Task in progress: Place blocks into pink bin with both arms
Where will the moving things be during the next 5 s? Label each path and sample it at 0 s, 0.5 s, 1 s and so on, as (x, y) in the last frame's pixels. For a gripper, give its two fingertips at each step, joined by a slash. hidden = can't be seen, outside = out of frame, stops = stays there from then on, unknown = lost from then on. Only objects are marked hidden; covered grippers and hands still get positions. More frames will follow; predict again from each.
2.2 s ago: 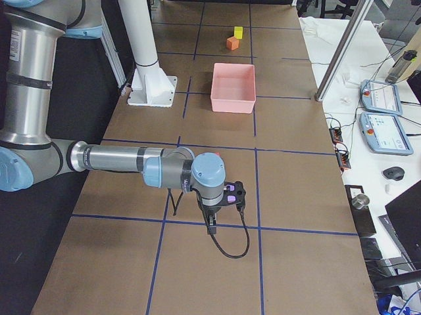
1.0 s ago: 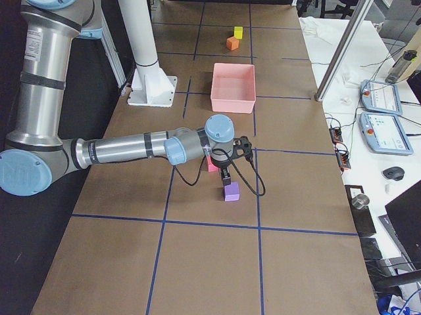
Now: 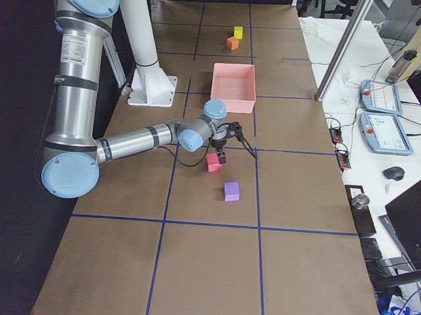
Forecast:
red block: (213, 162) (213, 162) (214, 161) (214, 159) (221, 142) (232, 113) (232, 86) (231, 89) (230, 96) stops
robot's left gripper: outside outside outside outside outside outside outside outside outside outside outside/(241, 2)
robot's right gripper: (217, 147)/(222, 163) (212, 153)/(217, 168) (210, 157)/(215, 171) (211, 157)/(215, 168) (216, 146)/(219, 156) (231, 111)/(233, 120) (232, 83)/(231, 92) (229, 76)/(228, 84) (227, 75)/(225, 85) (236, 76)/(236, 87) (250, 92)/(254, 103)

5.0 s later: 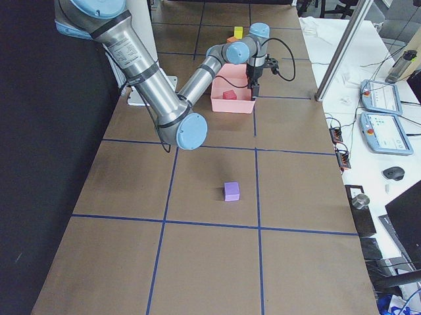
yellow block: (238, 32) (238, 32) (238, 32) (239, 32) (241, 31) (242, 29) (245, 27) (243, 37) (238, 50) (235, 62) (234, 73)
robot's left gripper: outside/(240, 2) (240, 10)/(239, 15) (237, 20)/(237, 25) (235, 25)/(235, 31) (234, 29)/(234, 35) (236, 32)/(236, 36) (243, 28)/(242, 31) (248, 29)/(247, 32) (237, 50)/(238, 54) (227, 66)/(231, 72) (226, 67)/(231, 75)
robot's right gripper: (250, 91)/(253, 102) (253, 123)/(262, 136) (247, 141)/(259, 156) (245, 142)/(256, 157) (243, 142)/(255, 157) (243, 142)/(255, 157) (242, 141)/(254, 156) (240, 142)/(252, 157) (238, 145)/(249, 160) (236, 149)/(247, 165) (234, 152)/(245, 168)

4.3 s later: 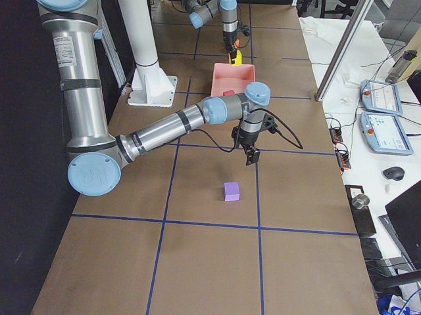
purple block: (231, 191) (231, 191) (231, 191) (231, 191) (231, 191) (233, 188) (240, 173) (249, 148) (252, 124) (247, 100) (241, 84)
yellow block: (236, 58) (234, 68) (233, 79) (232, 87) stops
robot's left gripper: (230, 61)/(233, 65) (226, 67)/(231, 75) (226, 67)/(231, 75) (226, 67)/(231, 75) (225, 67)/(231, 75) (225, 67)/(231, 75) (225, 64)/(228, 72) (226, 50)/(225, 58) (236, 33)/(231, 40) (240, 19)/(234, 25) (238, 16)/(232, 22)
robot's right gripper: (236, 148)/(248, 164) (236, 150)/(247, 165) (233, 161)/(243, 178) (231, 176)/(237, 193) (225, 185)/(230, 202) (226, 187)/(230, 198) (232, 172)/(236, 182) (242, 148)/(247, 158) (247, 118)/(250, 127) (242, 96)/(243, 105) (234, 81)/(235, 88)

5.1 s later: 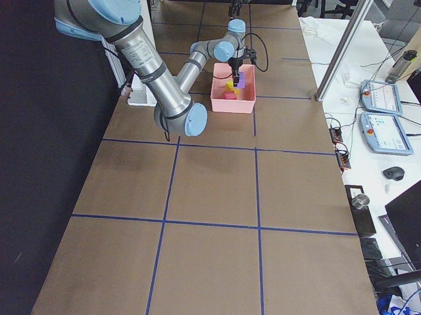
purple block: (239, 80) (241, 88) (243, 93) (243, 93) (243, 93) (243, 93) (243, 93) (243, 93) (243, 93) hidden hidden
orange block: hidden hidden hidden hidden hidden hidden hidden hidden hidden (236, 58) (231, 68)
robot's left gripper: (237, 16)/(232, 22) (237, 17)/(231, 23) (238, 24)/(231, 29) (236, 32)/(229, 37) (234, 36)/(226, 41) (233, 40)/(226, 44) (234, 44)/(228, 48) (238, 45)/(233, 49) (244, 44)/(241, 48) (239, 49)/(238, 55) (234, 48)/(233, 56)
robot's right gripper: (234, 79)/(235, 86) (235, 74)/(237, 84) (236, 77)/(238, 87) (234, 79)/(236, 90) (233, 80)/(236, 92) (233, 81)/(235, 92) (233, 83)/(235, 94) (234, 84)/(237, 96) (237, 96)/(242, 107) (240, 112)/(248, 124) (240, 124)/(249, 137)

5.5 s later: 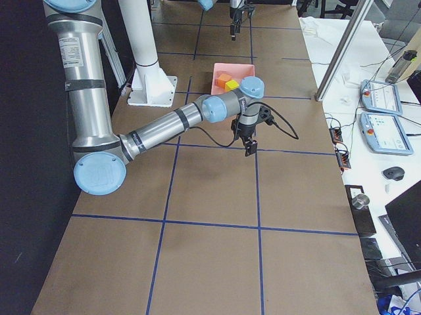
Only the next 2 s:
robot's left gripper: (238, 34)/(234, 41) (246, 11)/(240, 18) outside outside outside
robot's right gripper: (236, 140)/(247, 155) (223, 173)/(235, 191) (206, 196)/(215, 218) (206, 199)/(212, 222) (207, 199)/(212, 222)

